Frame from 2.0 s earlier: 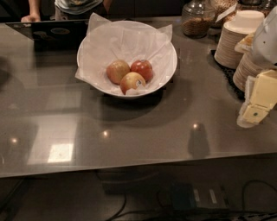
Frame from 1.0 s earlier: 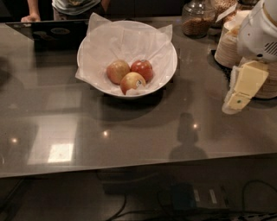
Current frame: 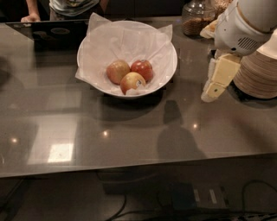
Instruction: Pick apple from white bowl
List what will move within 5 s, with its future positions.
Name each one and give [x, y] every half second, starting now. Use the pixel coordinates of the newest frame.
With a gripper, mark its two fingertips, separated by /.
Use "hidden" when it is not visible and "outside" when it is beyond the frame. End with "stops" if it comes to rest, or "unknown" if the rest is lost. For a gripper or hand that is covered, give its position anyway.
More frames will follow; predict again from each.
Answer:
robot gripper: [205, 99]/[202, 34] [190, 95]/[186, 32] [190, 95]/[187, 33] [181, 90]/[179, 30] [174, 84]/[173, 29] [167, 76]/[164, 36] [163, 73]/[159, 37] [155, 70]/[150, 38] [148, 70]/[143, 40] [144, 71]/[139, 45] [142, 75]/[137, 49]

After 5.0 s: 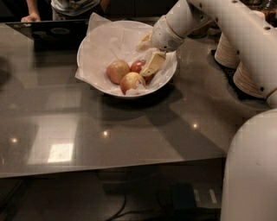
red apple: [142, 71] [142, 71] [142, 71] [142, 71] [142, 71] [142, 71] [141, 68] [139, 63] [139, 58] [140, 52] [143, 43]
yellow-red apple with sticker: [133, 84] [132, 84] [130, 84] [129, 84] [129, 84] [129, 84] [126, 84] [125, 83] [128, 84] stops
robot gripper: [142, 75]/[137, 49] [143, 78]/[137, 54] [143, 82]/[138, 59] [142, 86]/[136, 62] [142, 84]/[136, 63] [142, 85]/[136, 63] [140, 83]/[135, 60] [138, 78]/[134, 54] [137, 72]/[133, 48] [139, 65]/[134, 41] [142, 59]/[138, 32]

